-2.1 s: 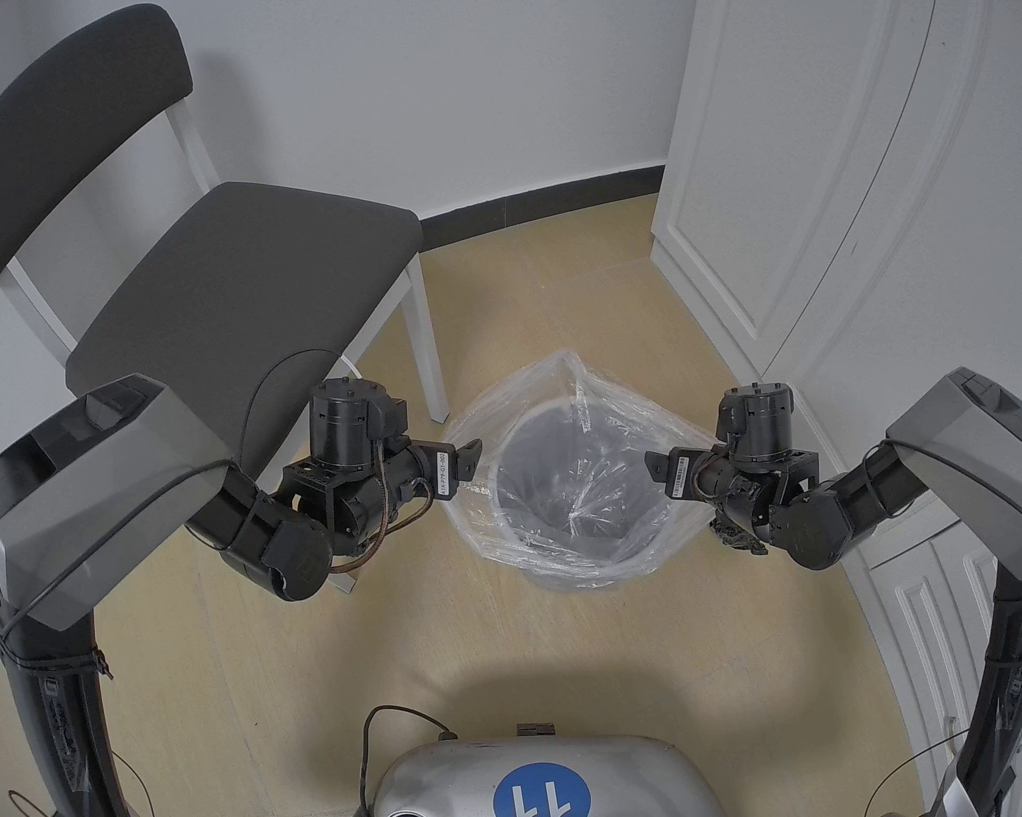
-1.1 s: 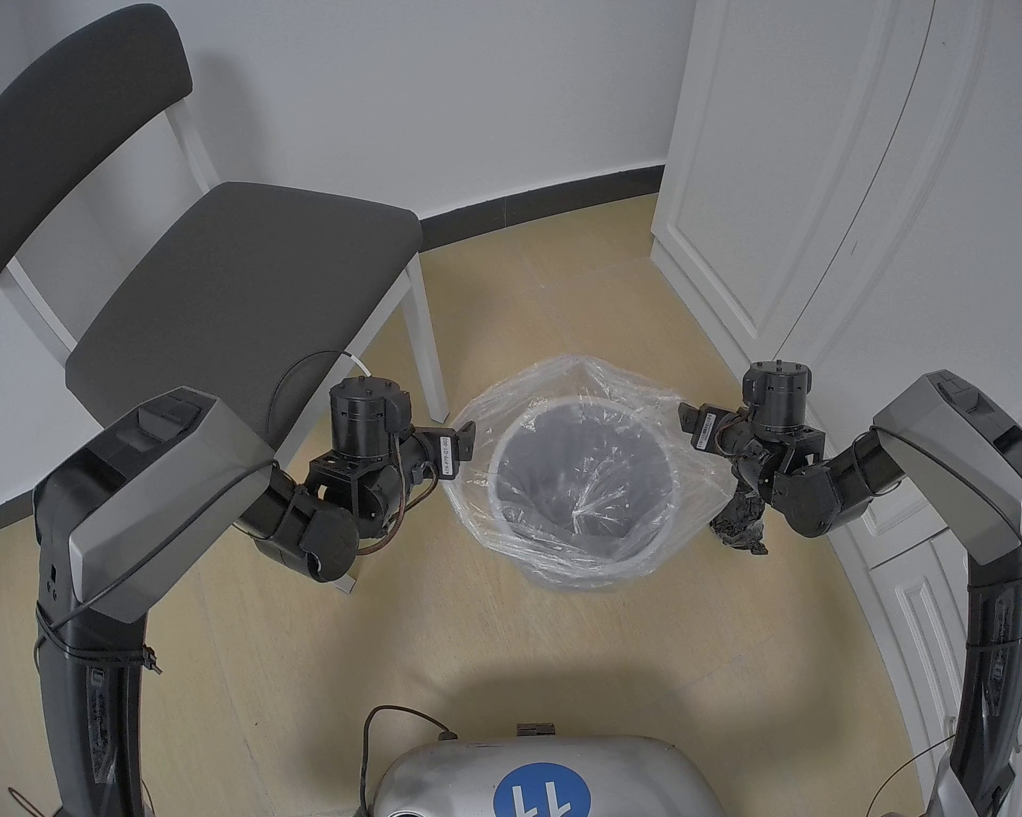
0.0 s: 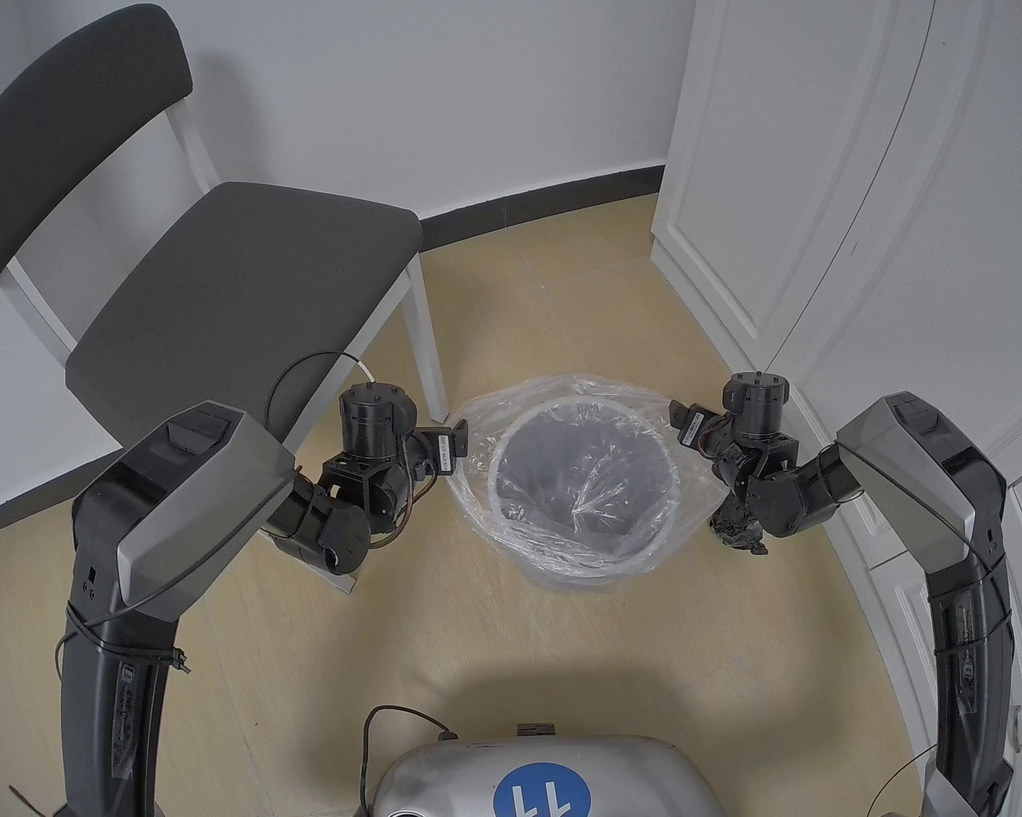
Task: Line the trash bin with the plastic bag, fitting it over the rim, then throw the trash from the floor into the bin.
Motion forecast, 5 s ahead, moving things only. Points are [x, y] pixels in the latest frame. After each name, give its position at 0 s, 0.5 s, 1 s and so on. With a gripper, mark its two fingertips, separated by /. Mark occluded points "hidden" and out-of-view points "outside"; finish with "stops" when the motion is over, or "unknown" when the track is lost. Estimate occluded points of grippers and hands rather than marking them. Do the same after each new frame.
clear plastic bag: [583, 480] [581, 492] [581, 493] [579, 494] [581, 496] [584, 500] [581, 505] [580, 509] [582, 507] [578, 507] [574, 510]
robot's left gripper: [388, 428]/[460, 427] [375, 464]/[444, 466] [359, 454]/[431, 458] [380, 469]/[457, 481] [398, 512]/[469, 529] [409, 543]/[476, 559] [399, 532]/[466, 547] [382, 508]/[452, 522] [386, 509]/[454, 524] [385, 499]/[450, 508] [377, 502]/[443, 509]
robot's right gripper: [676, 405]/[733, 428] [673, 416]/[729, 439] [687, 408]/[749, 426] [708, 463]/[775, 456] [717, 485]/[782, 474] [701, 508]/[764, 495] [679, 536]/[739, 522] [693, 575]/[750, 557] [704, 549]/[762, 534] [684, 506]/[743, 504] [670, 528]/[729, 524]

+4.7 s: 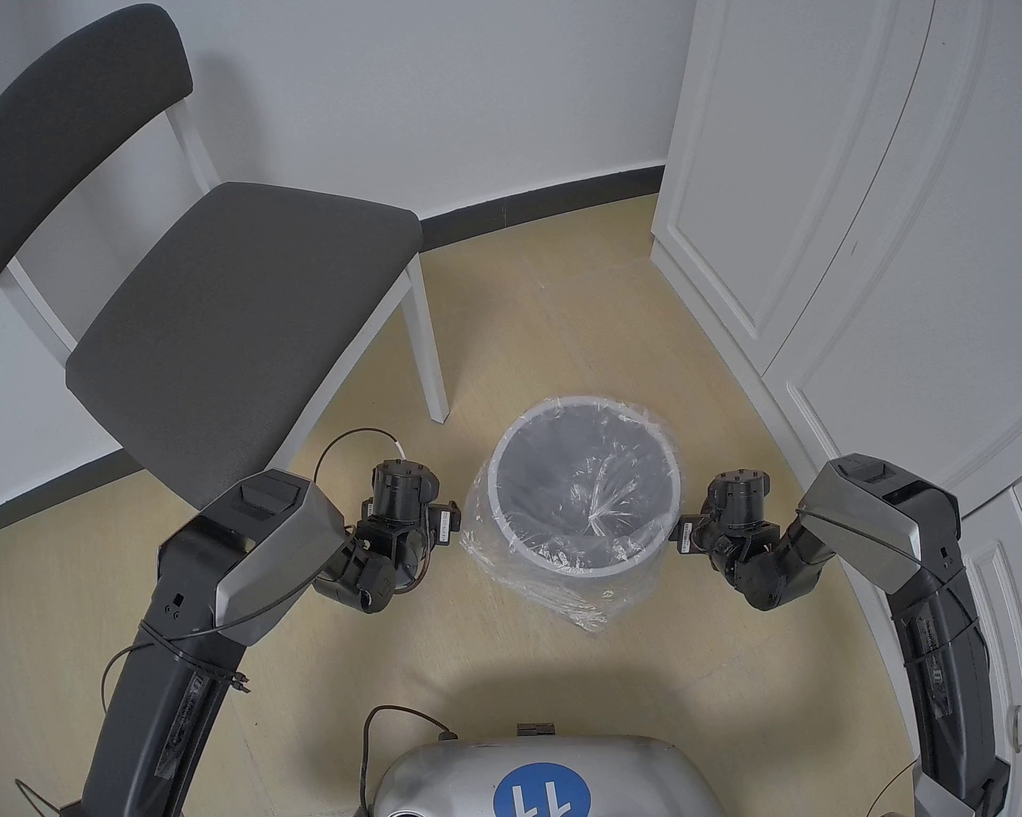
crumpled black and white wrapper: [744, 512] [744, 512] [744, 512] [741, 515] [730, 528] [723, 537] stops
robot's left gripper: [384, 500]/[449, 506] [368, 493]/[434, 501] [349, 465]/[419, 486] [347, 456]/[420, 480] [371, 474]/[447, 511] [442, 545]/[512, 593] [488, 575]/[557, 618] [484, 552]/[554, 579] [430, 532]/[497, 552] [404, 505]/[469, 520] [369, 534]/[437, 554]
robot's right gripper: [674, 518]/[732, 516] [681, 515]/[742, 509] [729, 477]/[794, 460] [706, 463]/[767, 464] [663, 496]/[718, 509] [658, 514]/[714, 526] [658, 516]/[713, 527] [659, 516]/[715, 527] [662, 516]/[718, 526] stops

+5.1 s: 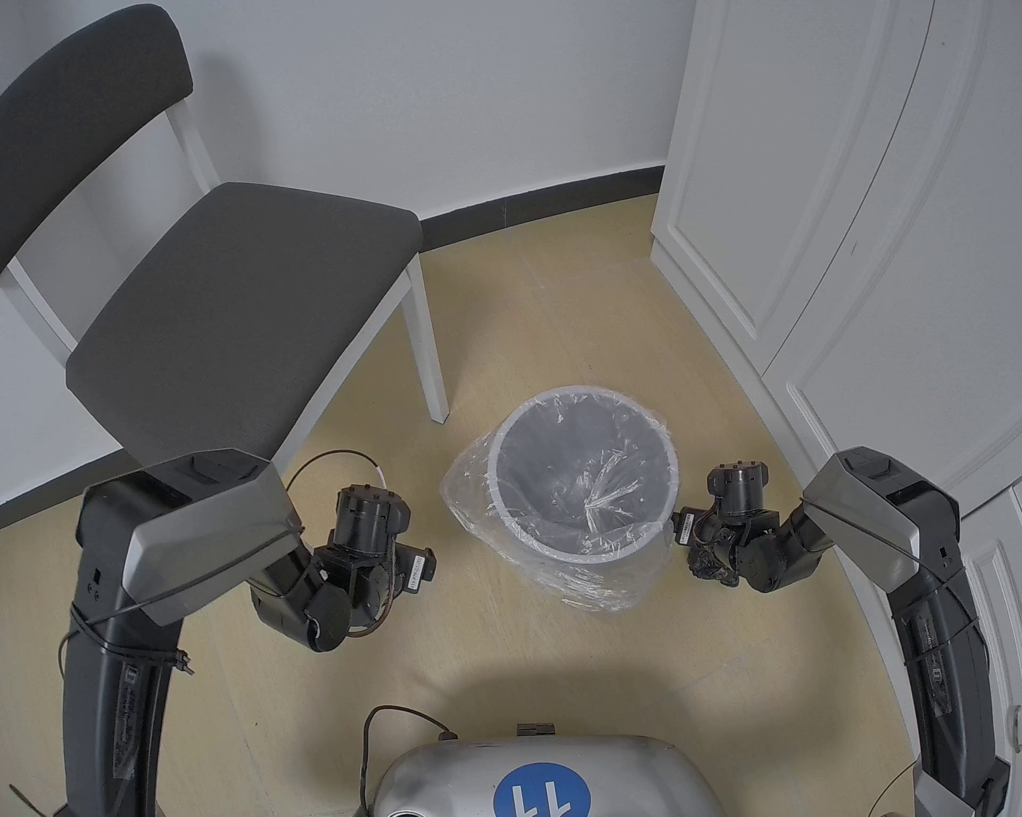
robot's left gripper: [357, 533]/[426, 554] [370, 473]/[442, 489] [398, 483]/[464, 498] [414, 498]/[477, 513] [381, 519]/[449, 533] [344, 490]/[426, 511] [313, 453]/[412, 480] [280, 419]/[383, 446] [275, 419]/[378, 447] [262, 413]/[362, 441] [264, 429]/[363, 460]
robot's right gripper: [670, 515]/[725, 523] [673, 510]/[729, 517] [670, 517]/[727, 521] [668, 527]/[724, 529] [682, 518]/[740, 517] [753, 494]/[816, 486] [812, 466]/[881, 457] [799, 435]/[868, 446] [757, 483]/[813, 506] [720, 498]/[768, 526] [683, 518]/[732, 542]

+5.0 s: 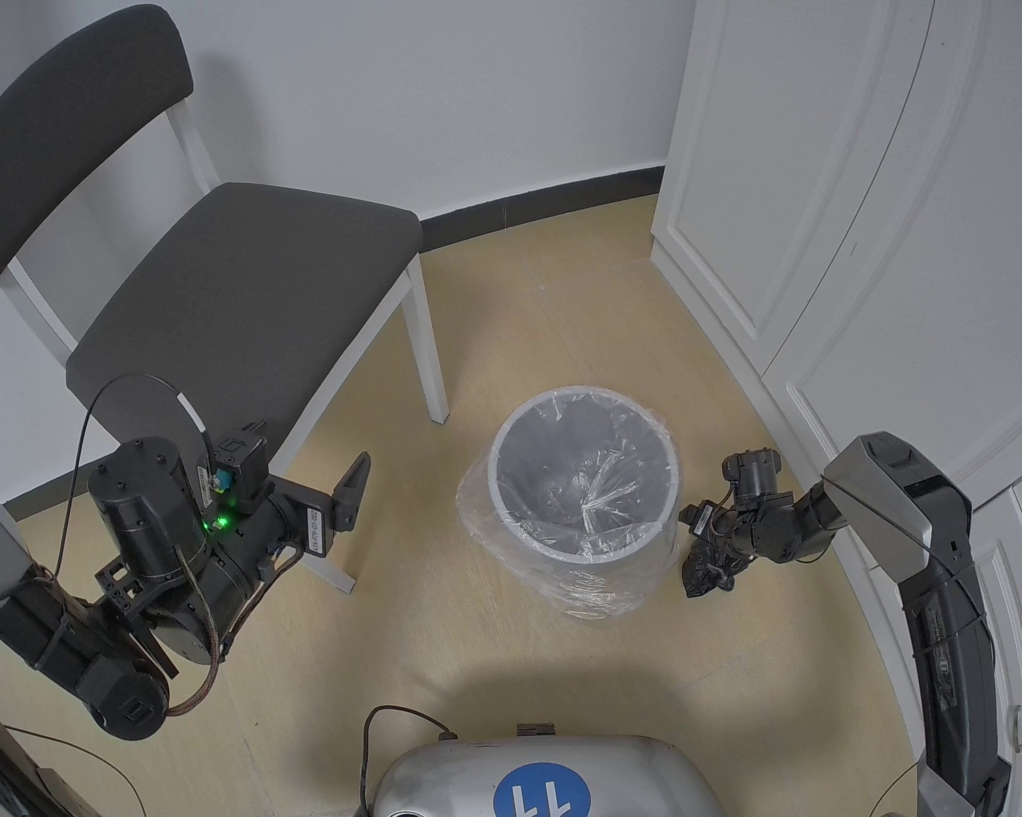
crumpled black and white wrapper: [723, 549] [731, 556] [739, 563] [737, 561] [737, 561] [739, 560] [752, 537] [758, 483] [710, 415] [621, 421] [577, 473]
robot's left gripper: [264, 429]/[363, 460] [279, 432]/[377, 466] [290, 450]/[384, 487] [290, 451]/[384, 488] [290, 452]/[384, 489] [294, 454]/[389, 492] [299, 445]/[396, 484] [294, 434]/[394, 473] [286, 420]/[389, 459] [269, 396]/[379, 436] [247, 378]/[359, 415]
robot's right gripper: [683, 518]/[732, 542] [695, 530]/[743, 553] [700, 547]/[749, 568] [721, 557]/[729, 560] [725, 560]/[730, 562] [729, 559]/[734, 562] [733, 554]/[738, 556] [763, 472]/[768, 475] [689, 402]/[696, 407] [600, 392]/[605, 399] [562, 465]/[566, 471]

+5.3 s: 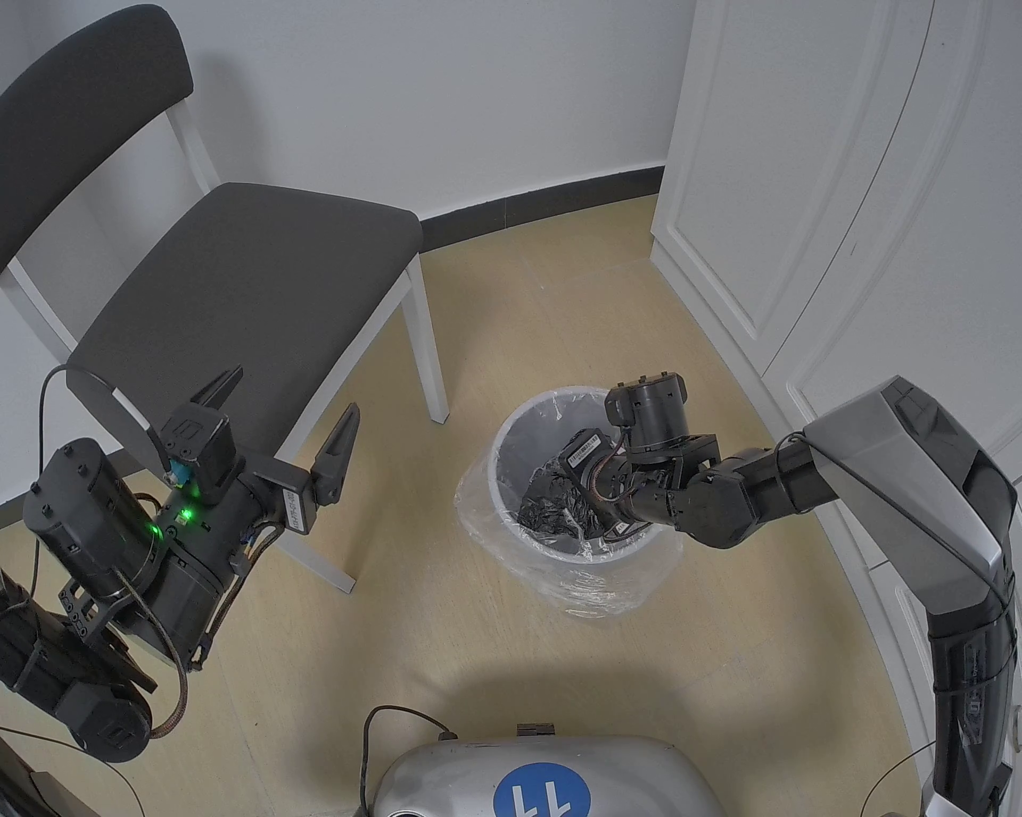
robot's left gripper: [241, 376]/[351, 413] [252, 388]/[361, 428] [264, 400]/[371, 442] [264, 400]/[371, 442] [263, 399]/[370, 441] [264, 403]/[371, 445] [268, 402]/[375, 444] [259, 376]/[369, 413] [210, 342]/[325, 372] [138, 286]/[257, 313] [12, 296]/[102, 308]
robot's right gripper: [562, 476]/[566, 481] [565, 476]/[569, 482] [559, 487]/[563, 493] [543, 450]/[587, 507] [548, 436]/[610, 480] [611, 460]/[691, 462] [670, 425]/[751, 399] [713, 426]/[794, 399] [754, 395]/[842, 369] [834, 376]/[918, 352] [954, 412]/[1017, 387]

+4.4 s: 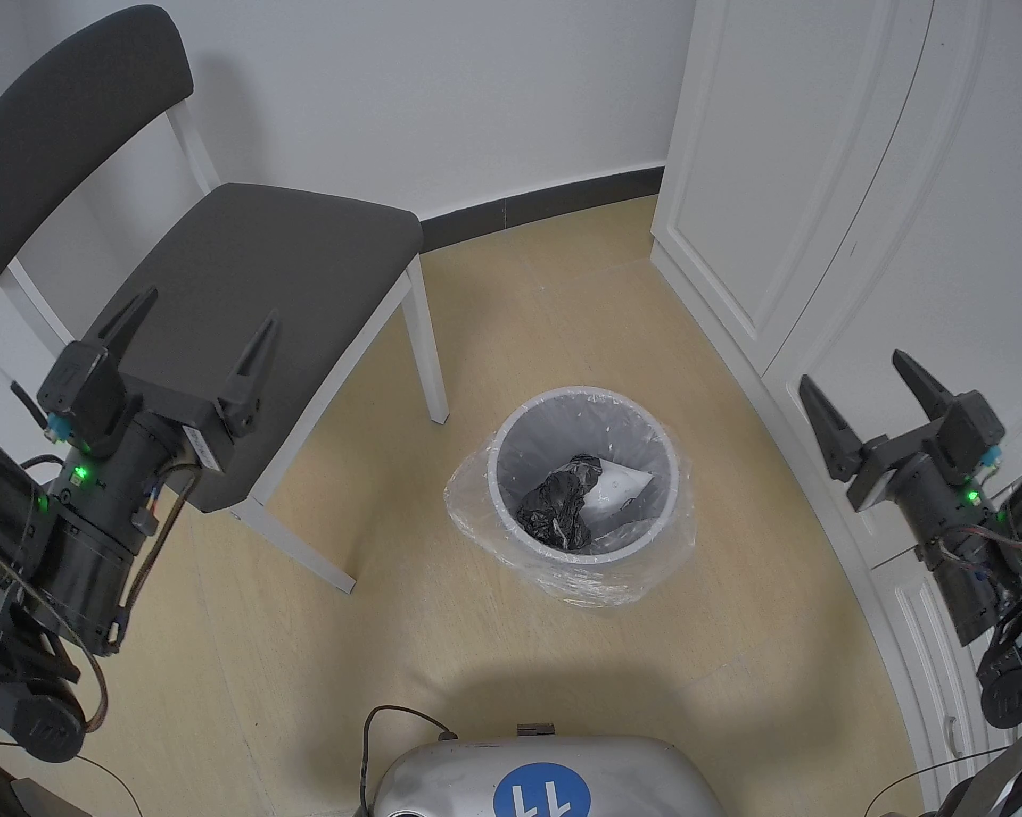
robot's left gripper: [155, 296]/[273, 321] [40, 288]/[139, 307] outside outside outside outside outside outside outside outside/[26, 664] outside/[57, 681]
robot's right gripper: [810, 380]/[897, 355] [921, 424]/[990, 391] outside outside outside outside outside outside outside [1013, 636]/outside [964, 682]/[1013, 649]

